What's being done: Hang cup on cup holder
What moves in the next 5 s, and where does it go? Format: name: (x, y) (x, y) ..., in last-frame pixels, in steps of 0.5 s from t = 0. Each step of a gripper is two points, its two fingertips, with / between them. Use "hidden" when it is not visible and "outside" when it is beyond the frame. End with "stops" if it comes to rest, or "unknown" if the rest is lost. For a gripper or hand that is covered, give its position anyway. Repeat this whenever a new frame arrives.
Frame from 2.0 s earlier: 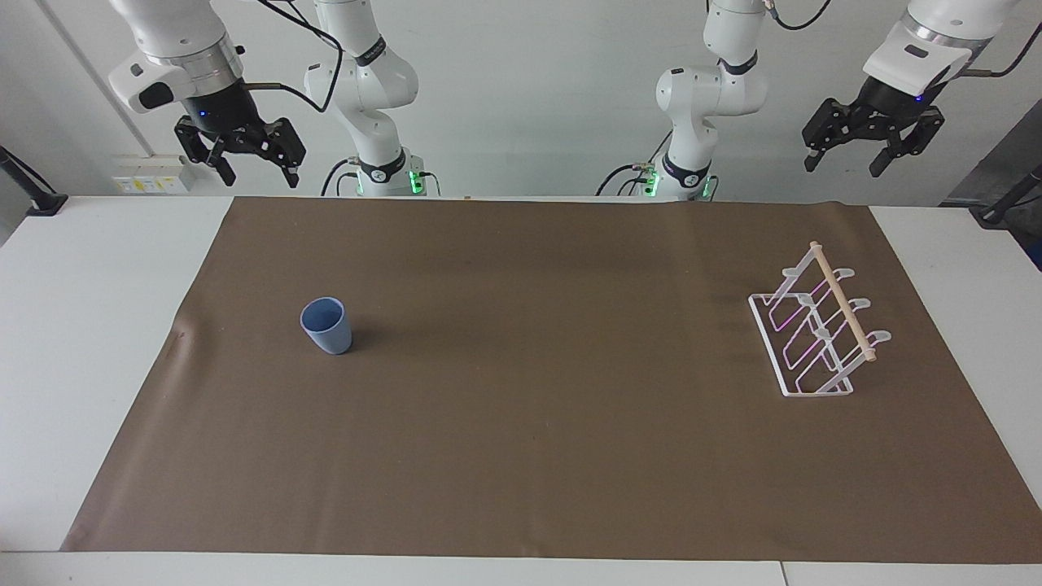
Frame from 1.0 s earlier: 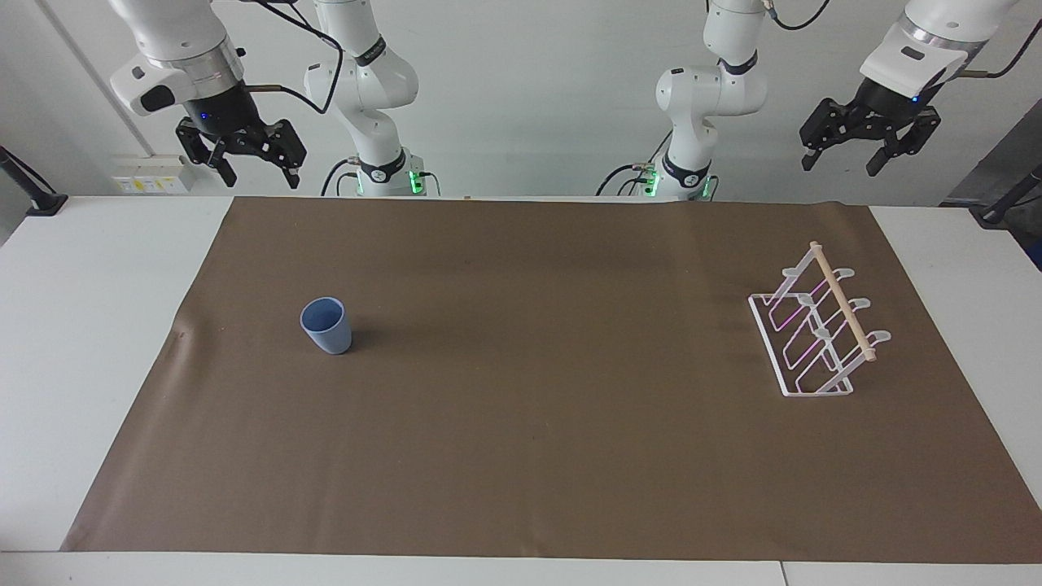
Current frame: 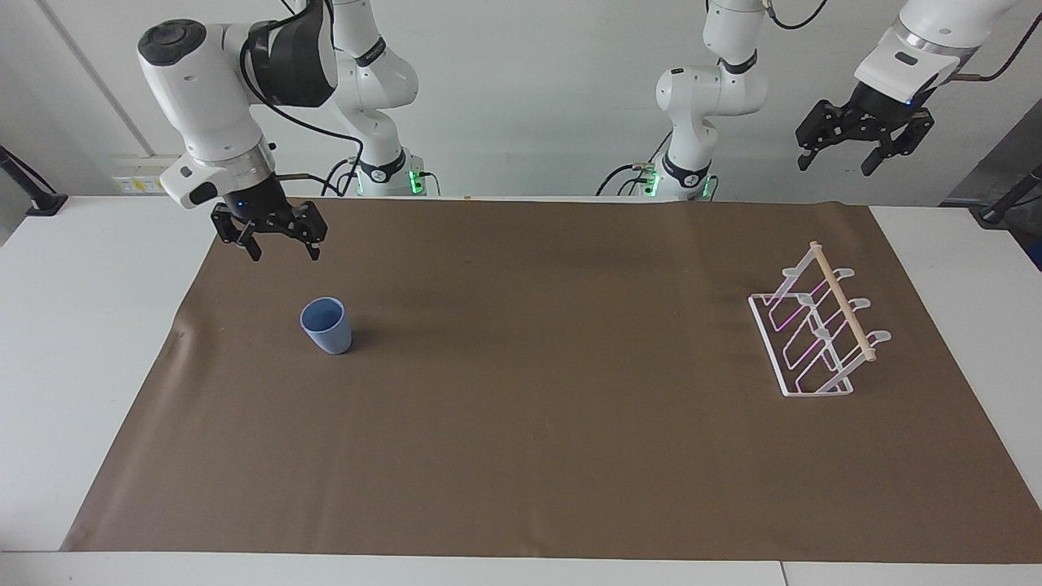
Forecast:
blue cup: (326, 326) (326, 326) (326, 326) (326, 326) (329, 325) (365, 286) (408, 249) (459, 216) (499, 195) (529, 175) (555, 172)
robot's left gripper: (807, 167)/(867, 171) (806, 169)/(866, 173) (804, 169)/(864, 173) (804, 169)/(864, 173) (804, 169)/(864, 173) (808, 173)/(870, 177) (804, 175)/(865, 181) (787, 174)/(847, 188) (740, 161)/(794, 194) (676, 141)/(713, 182) (626, 124)/(652, 166)
robot's right gripper: (264, 278)/(318, 275) (268, 324)/(317, 314) (279, 329)/(326, 317) (301, 328)/(314, 325) (305, 327)/(307, 327) (334, 291)/(336, 290) (388, 262)/(389, 260) (442, 232)/(443, 230) (503, 199)/(504, 197) (545, 188)/(545, 186) (546, 189)/(547, 187)

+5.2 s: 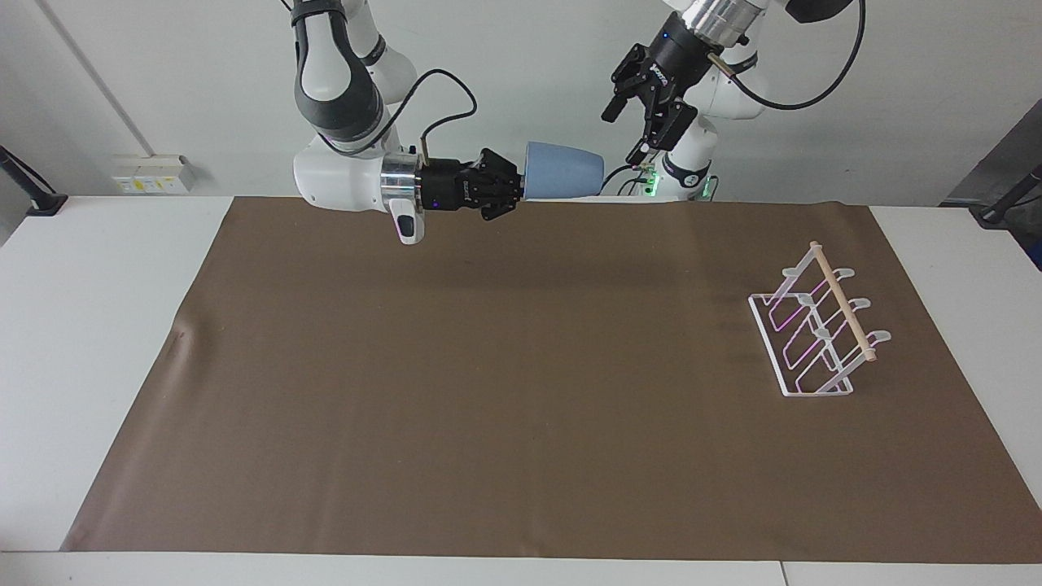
blue cup: (563, 171) (562, 173) (562, 173) (562, 173) (560, 174) (555, 177) (551, 180) (555, 186) (586, 201) (651, 228) (729, 259)
robot's left gripper: (609, 121)/(633, 161) (580, 131)/(605, 173) (564, 134)/(590, 176) (550, 143)/(574, 184) (547, 157)/(573, 197) (544, 160)/(568, 198) (542, 164)/(563, 197) (543, 166)/(564, 199) (579, 186)/(602, 215) (661, 213)/(689, 237) (726, 243)/(750, 268)
robot's right gripper: (546, 190)/(546, 188) (544, 191)/(545, 189) (544, 191)/(545, 189) (544, 191)/(544, 189) (543, 193)/(543, 191) (539, 195)/(540, 193) (537, 201)/(538, 182) (517, 215)/(519, 175) (439, 250)/(451, 215) (355, 273)/(396, 255) (282, 272)/(335, 267)

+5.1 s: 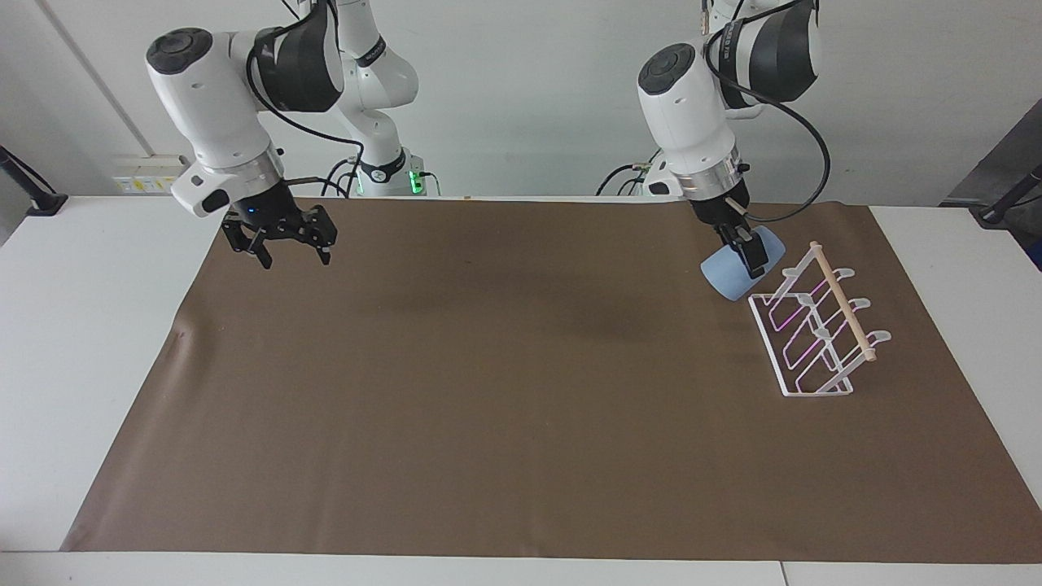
blue cup: (742, 264) (765, 272) (818, 299) (849, 318) (836, 326) (826, 331) (810, 345) (803, 349) stops
robot's left gripper: (736, 248)/(759, 274) (814, 259)/(833, 292) (844, 288)/(859, 322) (842, 299)/(853, 333) (831, 310)/(839, 343) (825, 313)/(832, 345) (826, 309)/(834, 347) (833, 299)/(850, 336) (803, 276)/(842, 309) (774, 243)/(826, 268) (778, 228)/(838, 246)
robot's right gripper: (270, 264)/(324, 260) (217, 187)/(276, 187) (224, 191)/(281, 193) (226, 194)/(283, 196) stops

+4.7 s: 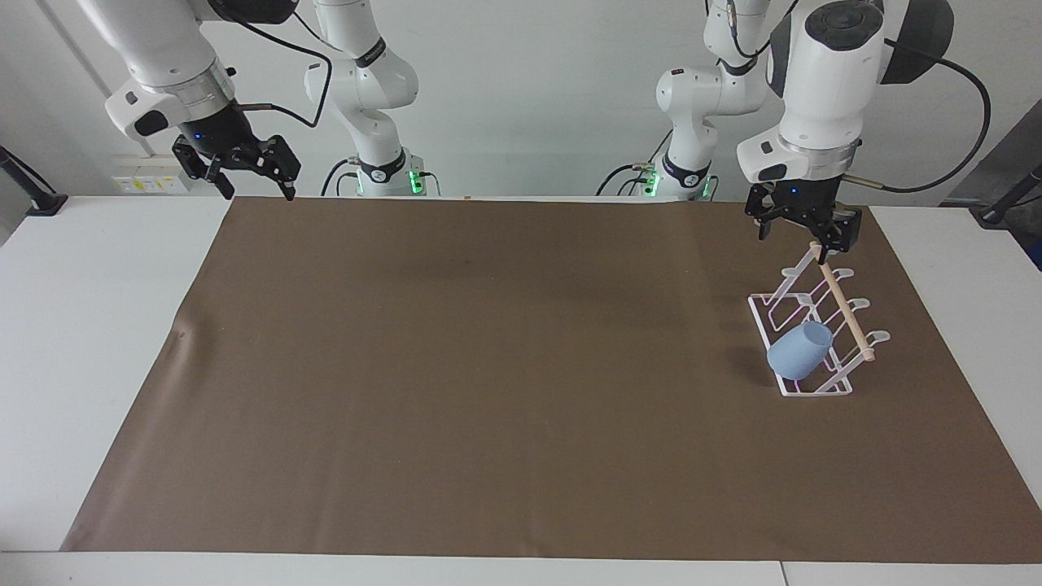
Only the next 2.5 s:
robot's left gripper: (768, 237)/(823, 259) (785, 228)/(846, 244) (808, 201)/(869, 210) (820, 176)/(882, 185) stops

